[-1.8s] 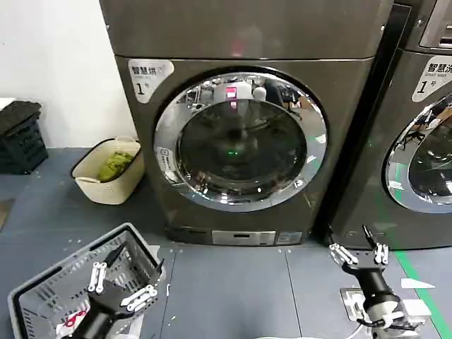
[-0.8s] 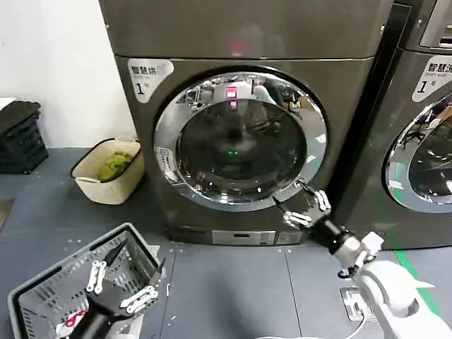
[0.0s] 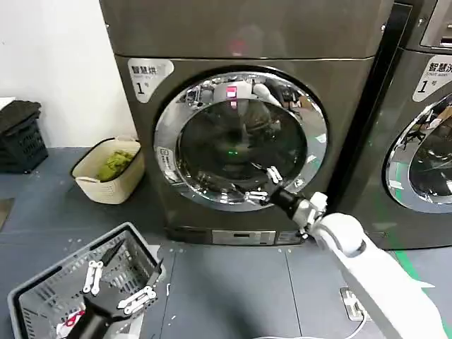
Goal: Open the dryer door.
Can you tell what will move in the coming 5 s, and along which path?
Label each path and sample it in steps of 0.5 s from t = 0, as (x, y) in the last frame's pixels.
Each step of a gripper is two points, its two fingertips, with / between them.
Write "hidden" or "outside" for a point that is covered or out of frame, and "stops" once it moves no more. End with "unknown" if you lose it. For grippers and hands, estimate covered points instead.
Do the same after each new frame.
round glass dryer door: (240, 141) (240, 141) (240, 141) (240, 141) (239, 142) (239, 145) (238, 151) (238, 157) (238, 161) (239, 164) (239, 166)
left gripper: (124, 239)/(162, 258) (124, 239)/(162, 258) (124, 239)/(162, 258) (122, 238)/(160, 257) (120, 239)/(160, 257) (118, 237)/(157, 256) (113, 233)/(152, 252) (104, 229)/(144, 249) (90, 217)/(129, 238) (78, 196)/(113, 217) (87, 163)/(115, 188)
right gripper: (231, 184)/(251, 162) (208, 177)/(227, 155) (188, 176)/(208, 153) (172, 174)/(192, 152) (159, 175)/(178, 152) (157, 185)/(173, 159) (168, 205)/(178, 174) (184, 229)/(185, 191) (205, 260)/(200, 214) (232, 296)/(224, 241) (273, 331)/(268, 273)

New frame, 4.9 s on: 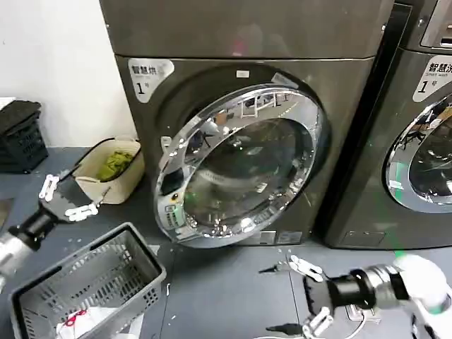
round glass dryer door: (239, 166) (239, 167) (239, 167) (242, 171) (257, 188) (286, 207) (326, 221) (378, 223) (390, 208) (402, 194) (409, 185)
left gripper: (80, 165)/(110, 187) (115, 160)/(136, 190) (151, 161)/(162, 196) (178, 172)/(181, 210) (205, 183)/(203, 225) (243, 191)/(242, 231) (288, 199)/(288, 236) (328, 209)/(330, 248) (343, 203)/(345, 240) (357, 198)/(359, 232) (363, 200)/(364, 234)
right gripper: (266, 328)/(258, 272) (305, 336)/(312, 277) (350, 322)/(378, 266) (392, 294)/(432, 250) outside outside outside outside outside outside outside

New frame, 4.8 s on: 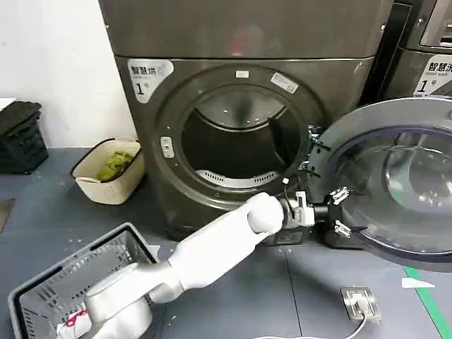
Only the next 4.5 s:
left gripper: (365, 194)/(368, 227) (360, 210)/(357, 244) (355, 225)/(346, 261) (281, 254)/(263, 276) (198, 257)/(176, 266) (129, 255)/(113, 261) (104, 250)/(94, 254) (99, 248)/(89, 252) stops

